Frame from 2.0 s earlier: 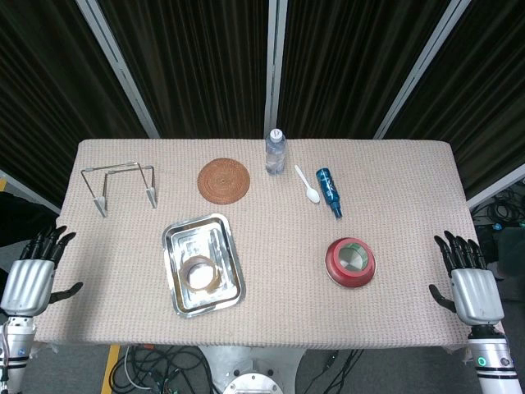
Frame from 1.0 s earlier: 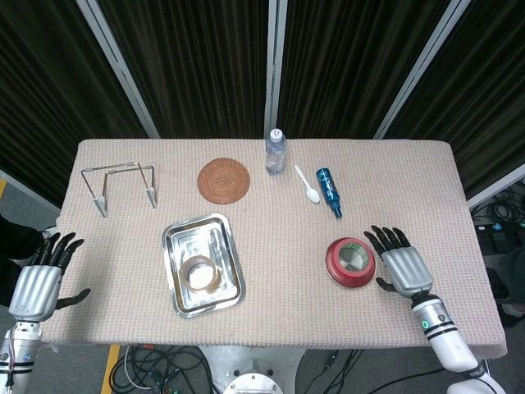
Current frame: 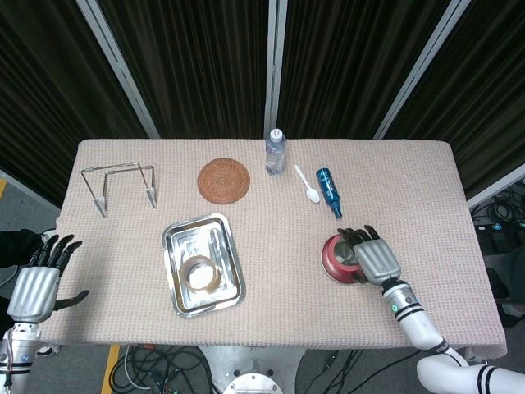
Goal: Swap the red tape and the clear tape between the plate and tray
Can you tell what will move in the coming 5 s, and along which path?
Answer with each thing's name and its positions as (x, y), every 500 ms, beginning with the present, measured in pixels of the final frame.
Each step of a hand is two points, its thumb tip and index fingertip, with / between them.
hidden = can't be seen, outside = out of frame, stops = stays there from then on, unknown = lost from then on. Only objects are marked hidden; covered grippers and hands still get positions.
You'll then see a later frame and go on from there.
red tape roll: (347, 254) (333, 245) (284, 232) (264, 228) stops
clear tape roll: (199, 273) (199, 273) (199, 273) (199, 273) (199, 273) (199, 273) (199, 273) (199, 273) (203, 272) (213, 268) (246, 273)
left robot hand: (88, 291)/(81, 242) (87, 292)/(80, 242) (83, 292)/(75, 243) (84, 292)/(78, 243) (114, 293)/(114, 244) (164, 299)/(181, 252) (186, 304)/(212, 259) (185, 299)/(212, 257) (192, 294)/(219, 254) (203, 287)/(228, 251) (234, 290)/(262, 258)
right robot hand: (354, 274)/(339, 230) (340, 267)/(326, 221) (294, 251)/(273, 209) (276, 247)/(253, 204) (308, 242)/(290, 191) (367, 239)/(362, 180) (391, 245)/(392, 186) (394, 246)/(395, 188) (397, 245)/(399, 186) (402, 242)/(407, 185) (421, 238)/(434, 181)

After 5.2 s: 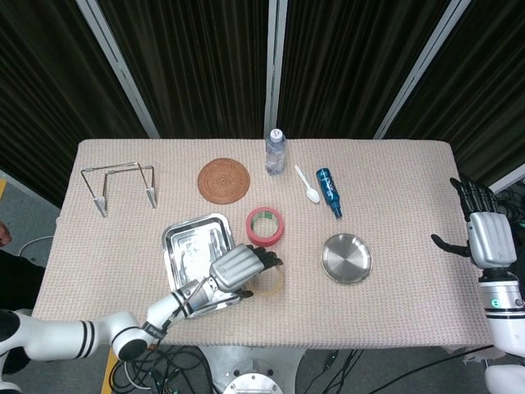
red tape roll: (265, 227) (265, 227) (265, 227) (265, 227) (265, 227) (265, 227) (265, 225) (235, 234) (199, 247) stops
clear tape roll: (266, 277) (277, 279) stops
left robot hand: (252, 294)/(282, 263) (264, 296)/(296, 264) (259, 283)/(291, 247) (239, 251)/(267, 209) (247, 248)/(279, 212) (252, 245)/(283, 214) (253, 242)/(282, 212) (225, 252)/(249, 218) (188, 268)/(210, 227) (174, 274)/(196, 226) (128, 276)/(133, 223)
right robot hand: (432, 236)/(450, 179) (438, 233)/(460, 177) (439, 231)/(461, 176) (436, 230)/(457, 173) (438, 231)/(459, 175) (438, 232)/(460, 176) (439, 231)/(462, 175) (430, 232)/(449, 177) (414, 235)/(426, 180) (390, 242)/(392, 187) (340, 265)/(324, 214)

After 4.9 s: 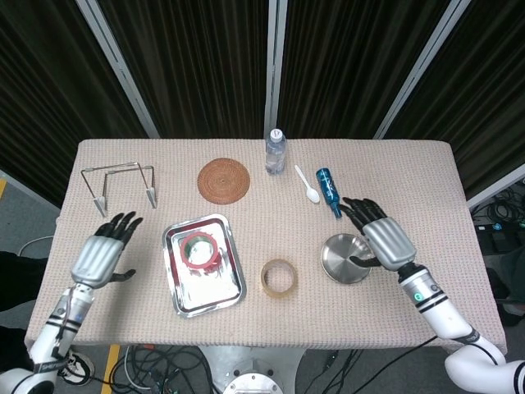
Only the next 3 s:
clear tape roll: (279, 278) (279, 278) (279, 278) (291, 273) (336, 255) (346, 254) (348, 254)
left robot hand: (135, 272)/(142, 219) (101, 292)/(98, 240) (92, 300)/(86, 247) (92, 302)/(85, 249) (94, 303)/(87, 250) (92, 302)/(86, 249) (86, 300)/(79, 247)
right robot hand: (350, 258)/(338, 205) (300, 293)/(270, 248) (284, 299)/(254, 258) (292, 291)/(267, 248) (334, 275)/(319, 228) (355, 278)/(344, 229) (401, 282)/(405, 227)

